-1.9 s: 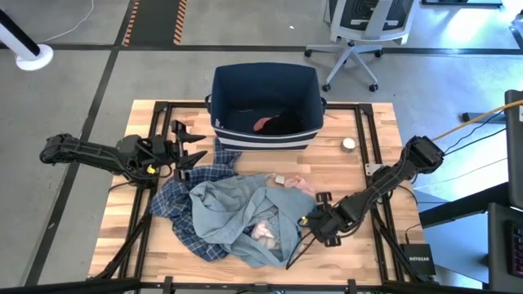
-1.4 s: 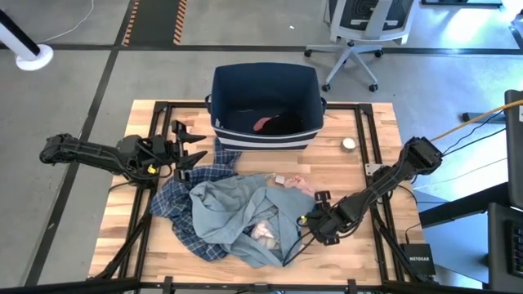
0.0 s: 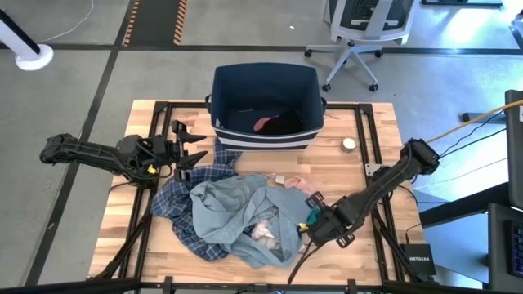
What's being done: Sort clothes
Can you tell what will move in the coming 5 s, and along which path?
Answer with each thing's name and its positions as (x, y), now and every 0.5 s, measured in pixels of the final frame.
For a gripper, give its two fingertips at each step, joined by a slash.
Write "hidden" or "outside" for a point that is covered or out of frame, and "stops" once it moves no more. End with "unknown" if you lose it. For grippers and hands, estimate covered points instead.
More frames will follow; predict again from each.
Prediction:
teal sock: (314, 218) (294, 184) (286, 120) (294, 95) (292, 122) stops
robot's right gripper: (321, 220)/(321, 220) (299, 186)/(298, 186) (297, 117)/(297, 116) (305, 92)/(305, 90) (308, 110)/(306, 97) (305, 157)/(300, 144) (316, 206)/(309, 194) (323, 229)/(318, 217) (311, 228)/(308, 216) (304, 218)/(302, 207) (304, 223)/(301, 212)

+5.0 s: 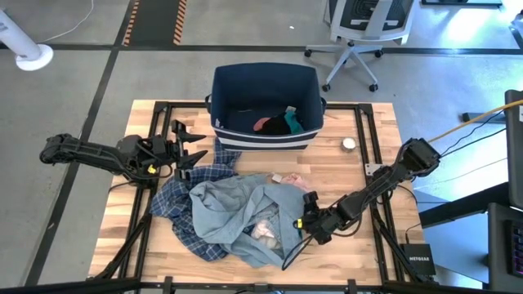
teal sock: hidden hidden (307, 229) (316, 222) (296, 205) (283, 202) (276, 195) (270, 179) (268, 146) (271, 117) (269, 108)
grey garment: (278, 225) (279, 225) (282, 224) (293, 220) (304, 218) (310, 215) (311, 213) (310, 212) stops
robot's right gripper: (304, 223)/(301, 212) (303, 217)/(302, 217) (315, 221)/(315, 220) (321, 210)/(320, 209) (304, 186)/(304, 185) (290, 198)/(288, 192) (282, 203)/(279, 197) (276, 186)/(276, 185) (277, 138)/(277, 137) (284, 99)/(284, 97) (281, 100)/(281, 96)

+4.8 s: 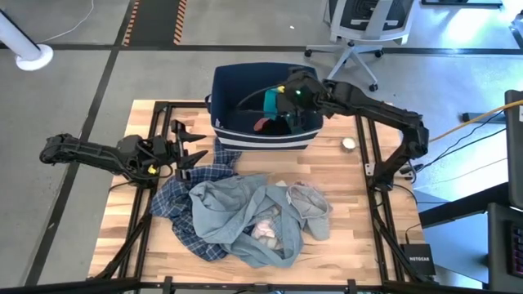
teal sock: (272, 105) (264, 113) (256, 122) (248, 131) stops
grey garment: (310, 209) (310, 209) (310, 209) (310, 209) (310, 209) (310, 209) (310, 209) (307, 207) (303, 200) (296, 176) (287, 134)
robot's right gripper: (282, 96)/(282, 94) (281, 102)/(281, 92) (285, 126)/(282, 113) (293, 175)/(287, 164) (308, 211)/(301, 202) (318, 226)/(312, 216) (315, 224)/(310, 214) (313, 217)/(312, 216) (311, 198)/(311, 197) (306, 162)/(306, 161) (298, 111)/(298, 110)

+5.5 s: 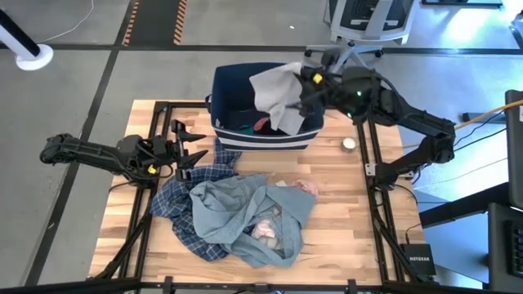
grey garment: (279, 96) (282, 89) (276, 115) (275, 123) stops
light pink garment: (302, 189) (302, 189) (302, 189) (302, 189) (302, 189) (302, 189) (302, 189) (302, 191) (302, 198) (301, 209) (302, 211)
light blue shirt: (251, 216) (251, 216) (251, 216) (251, 216) (251, 216) (251, 216) (251, 216) (250, 213) (250, 205) (252, 195) (253, 199)
robot's right gripper: (294, 69)/(294, 68) (284, 74)/(284, 72) (291, 103)/(291, 92) (296, 142)/(292, 129) (293, 203)/(286, 194) (302, 225)/(294, 218) (302, 233)/(293, 229) (292, 225)/(291, 224) (280, 163)/(280, 162) (276, 147)/(276, 145) (280, 158)/(277, 150)

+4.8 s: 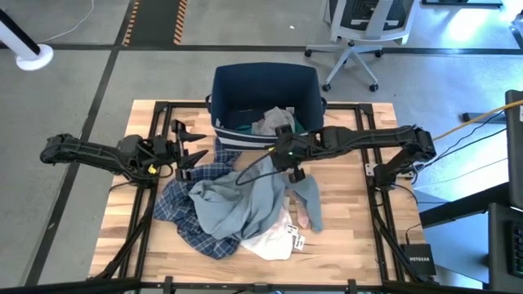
light pink garment: (302, 210) (303, 212) (303, 212) (303, 212) (303, 212) (303, 212) (301, 209) (301, 179) (297, 121) (289, 98) (285, 115)
robot's right gripper: (276, 158)/(274, 153) (293, 164)/(290, 155) (307, 216)/(301, 208) (310, 228)/(304, 222) (308, 226)/(303, 220) (303, 222)/(303, 221) (299, 210)/(298, 209) (301, 167)/(301, 167) (304, 93)/(304, 92) (301, 60)/(302, 59) (294, 102)/(294, 91)

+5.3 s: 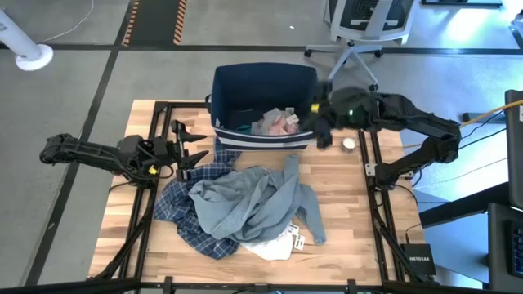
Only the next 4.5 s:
light blue shirt: (255, 203) (255, 203) (255, 202) (254, 196) (254, 184) stops
navy plaid shirt: (199, 206) (199, 206) (199, 206) (203, 205) (209, 203) stops
white garment with tags: (270, 236) (270, 236) (270, 236) (275, 228) (284, 213) (286, 212) (286, 212) (287, 211) (288, 208) (289, 206)
robot's right gripper: (298, 120)/(298, 106) (287, 198)/(281, 188) (280, 221)/(273, 214) (273, 206)/(266, 199) (286, 167)/(281, 161) (278, 195)/(273, 185) (272, 211)/(265, 204) (271, 196)/(265, 188) (279, 171)/(275, 164) (274, 199)/(268, 189)

